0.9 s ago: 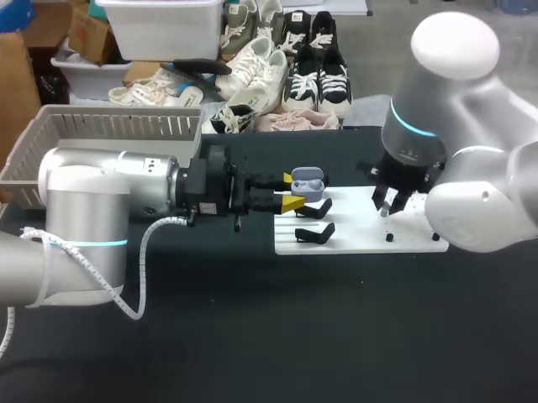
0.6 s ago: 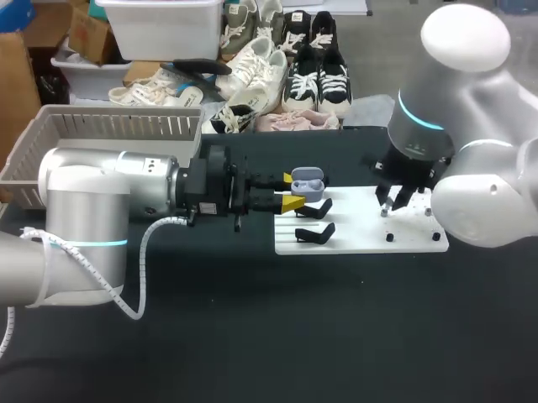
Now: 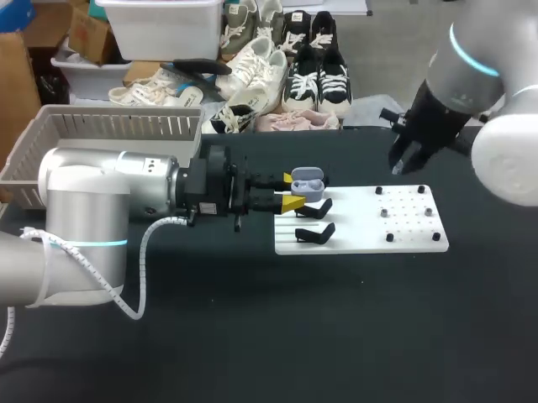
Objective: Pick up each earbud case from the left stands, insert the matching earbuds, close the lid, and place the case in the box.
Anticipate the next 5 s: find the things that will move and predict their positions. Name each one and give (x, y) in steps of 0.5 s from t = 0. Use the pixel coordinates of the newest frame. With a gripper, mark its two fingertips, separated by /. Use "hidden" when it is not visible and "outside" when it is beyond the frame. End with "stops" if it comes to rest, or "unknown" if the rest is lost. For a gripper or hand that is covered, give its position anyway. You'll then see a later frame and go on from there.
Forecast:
lavender earbud: (398, 168) (400, 142) (400, 136) (346, 147) (309, 157) (304, 166) (302, 172) (303, 177) (304, 182) stops
robot's right gripper: (395, 169)/(403, 173) (397, 144)/(406, 145) (398, 134)/(408, 135) (338, 136)/(347, 136) (305, 160)/(313, 158) (297, 160)/(305, 158) (295, 169)/(303, 167) (297, 175)/(304, 172) (299, 180)/(306, 177) stops

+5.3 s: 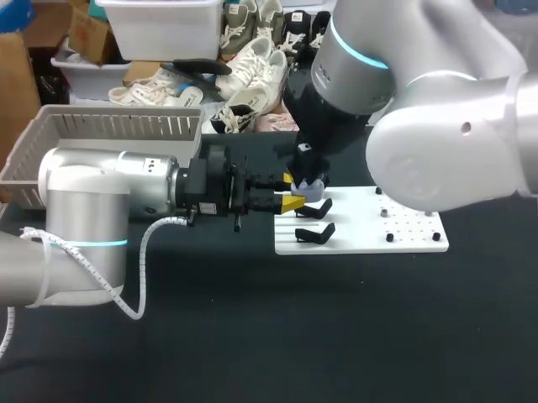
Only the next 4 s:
lavender earbud case: (308, 186) (308, 186) (308, 186) (308, 186) (308, 186) (308, 188) (299, 180) (248, 151) (192, 128)
robot's left gripper: (303, 187)/(303, 199) (303, 187)/(303, 199) (303, 187)/(303, 199) (303, 187)/(303, 199) (303, 187)/(303, 199) (303, 187)/(303, 199) (303, 186)/(303, 199) (249, 149)/(251, 160) (147, 127)/(153, 136)
robot's right gripper: (297, 182)/(305, 180) (297, 185)/(305, 182) (286, 179)/(309, 171) (310, 144)/(361, 138) (312, 155)/(363, 148) (315, 170)/(366, 163) (318, 140)/(369, 132) (344, 142)/(391, 128) (345, 144)/(393, 130)

